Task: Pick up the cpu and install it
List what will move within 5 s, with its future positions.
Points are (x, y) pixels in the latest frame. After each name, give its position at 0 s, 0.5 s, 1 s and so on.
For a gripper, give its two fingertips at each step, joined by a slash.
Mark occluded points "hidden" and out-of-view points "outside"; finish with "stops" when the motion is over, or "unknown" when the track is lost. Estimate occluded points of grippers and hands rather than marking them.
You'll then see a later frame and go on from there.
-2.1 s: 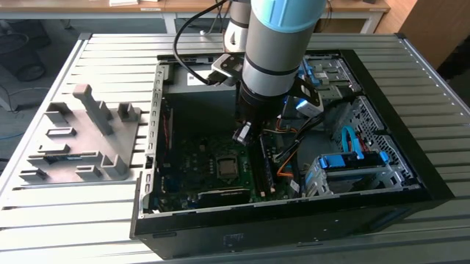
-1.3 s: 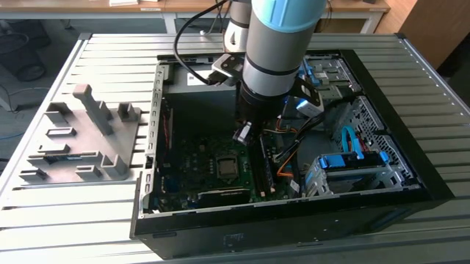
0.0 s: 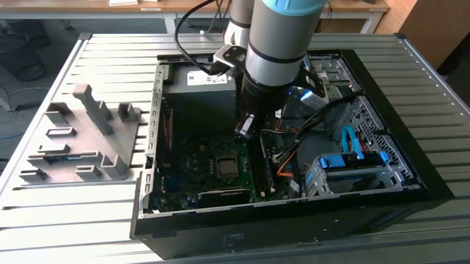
gripper: (255, 138)/(255, 139) (254, 131)/(254, 131) (253, 127)/(252, 127) (250, 129)/(250, 129) (246, 130)/(246, 130) (243, 131)/(243, 131) (243, 135)/(243, 135) (242, 139)/(242, 139) (242, 143)/(242, 143) (243, 146)/(242, 146) (243, 150)/(243, 150)

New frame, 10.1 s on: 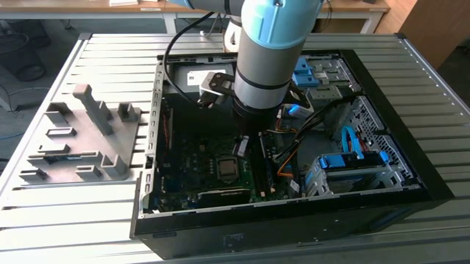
metal CPU socket lever: (239, 150) (239, 151) (239, 151) (239, 151) (239, 153) (239, 155) (239, 158) (240, 159) (240, 161) stops
gripper: (247, 153)/(247, 153) (246, 154)/(246, 154) (245, 152)/(245, 152) (243, 151)/(243, 151) (243, 152)/(243, 152) (243, 155)/(243, 156) (243, 161)/(243, 161) (243, 164)/(243, 164) (243, 166)/(243, 166) (244, 168)/(244, 168) (244, 171)/(244, 171)

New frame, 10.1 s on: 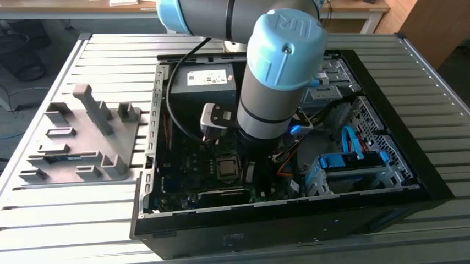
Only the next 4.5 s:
gripper: (248, 171)/(248, 171) (248, 170)/(248, 170) (248, 168)/(248, 168) (249, 164)/(249, 165) (249, 161)/(249, 161) (249, 158)/(249, 159) (249, 156)/(249, 156) (249, 151)/(249, 151) (249, 148)/(249, 148) (249, 147)/(249, 147)

